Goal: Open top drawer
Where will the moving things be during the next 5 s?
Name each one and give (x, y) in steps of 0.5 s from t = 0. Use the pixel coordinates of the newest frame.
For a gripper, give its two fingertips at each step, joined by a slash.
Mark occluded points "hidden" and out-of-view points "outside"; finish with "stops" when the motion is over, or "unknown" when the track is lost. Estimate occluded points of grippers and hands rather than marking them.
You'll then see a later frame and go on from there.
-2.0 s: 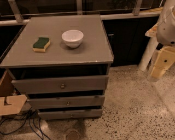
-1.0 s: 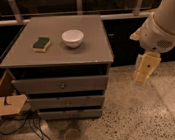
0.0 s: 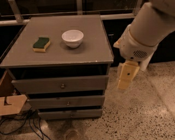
robot gripper: (121, 91)/(119, 85) (109, 96)/(108, 90) (100, 101)/(99, 95) (92, 106)/(92, 100) (84, 110)/(84, 105) (83, 110)/(83, 105) (78, 109)/(78, 104) (74, 101)/(74, 96) stops

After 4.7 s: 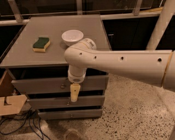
robot gripper: (74, 101)/(74, 97) (74, 102)/(74, 97) (74, 102)/(74, 98) (73, 103)/(73, 98) (73, 104)/(73, 100) (73, 105)/(73, 101) (73, 104)/(73, 99) (73, 101)/(73, 97) (74, 97)/(74, 93) (74, 93)/(74, 90) (75, 92)/(75, 88)

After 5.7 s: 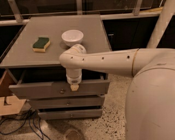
gray top drawer: (61, 84) (60, 85) (60, 86) (60, 88) (60, 88) (60, 88) (60, 89) (60, 90) (60, 91) (59, 92) (59, 93)
robot gripper: (74, 91)/(74, 88) (75, 93)/(75, 90) (75, 94)/(75, 92) (76, 96)/(76, 93) (77, 96)/(77, 94) (77, 96)/(77, 94) (77, 98)/(77, 95) (78, 99)/(78, 96) (78, 101)/(78, 98) (78, 102)/(78, 100) (78, 104)/(78, 102)

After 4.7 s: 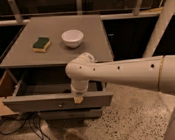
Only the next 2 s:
gray top drawer: (59, 92) (59, 93) (59, 95) (58, 96) (58, 96)
robot gripper: (78, 103)/(78, 100) (78, 105)/(78, 102) (78, 107)/(78, 105) (79, 110)/(79, 107) (79, 110)/(79, 107)

